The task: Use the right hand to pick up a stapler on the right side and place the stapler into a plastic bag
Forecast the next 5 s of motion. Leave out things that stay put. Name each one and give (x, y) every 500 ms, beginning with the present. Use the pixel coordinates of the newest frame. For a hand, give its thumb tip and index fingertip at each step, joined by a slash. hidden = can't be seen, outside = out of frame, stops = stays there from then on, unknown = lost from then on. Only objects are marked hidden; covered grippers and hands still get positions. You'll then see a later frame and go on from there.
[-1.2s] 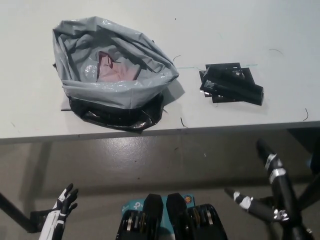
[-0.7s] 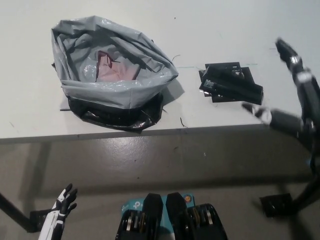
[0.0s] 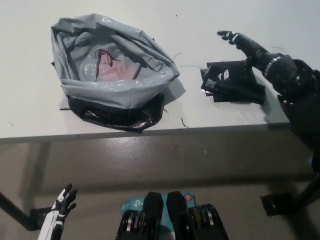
black stapler: (233, 86) (233, 86) (233, 86) (232, 85) (229, 80) (220, 69) (197, 41) (151, 26) (130, 44) (133, 74) (133, 78)
left robot hand: (68, 196)/(71, 185) (68, 194)/(71, 183) (67, 194)/(70, 183) (67, 192)/(70, 181) (66, 191)/(69, 180) (65, 191)/(68, 180) (65, 191)/(68, 180) (66, 190)/(69, 179) (71, 188)/(74, 177) (78, 187)/(81, 175) (84, 186)/(88, 175)
right robot hand: (218, 77)/(218, 33) (214, 92)/(215, 53) (220, 101)/(221, 67) (222, 93)/(223, 67) (219, 82)/(223, 62) (212, 65)/(222, 48) (188, 30)/(201, 16) (135, 14)/(148, 2) (111, 38)/(116, 22) (115, 80)/(106, 56) (114, 84)/(107, 53)

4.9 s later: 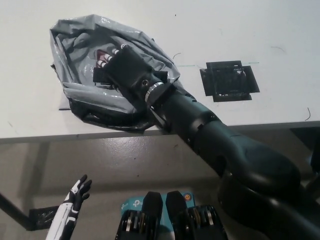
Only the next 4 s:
black stapler: (130, 78) (143, 77) stops
left robot hand: (82, 187)/(86, 175) (89, 184)/(94, 173) (91, 182)/(95, 171) (92, 171)/(96, 161) (93, 163)/(97, 153) (92, 153)/(97, 142) (85, 146)/(89, 136) (79, 157)/(83, 146) (80, 175)/(83, 164)
right robot hand: (113, 86)/(110, 58) (117, 73)/(94, 34) (122, 58)/(97, 10) outside (199, 40)/(233, 9) (235, 116)/(268, 53) (224, 157)/(272, 90) (215, 172)/(247, 124) (218, 196)/(242, 157)

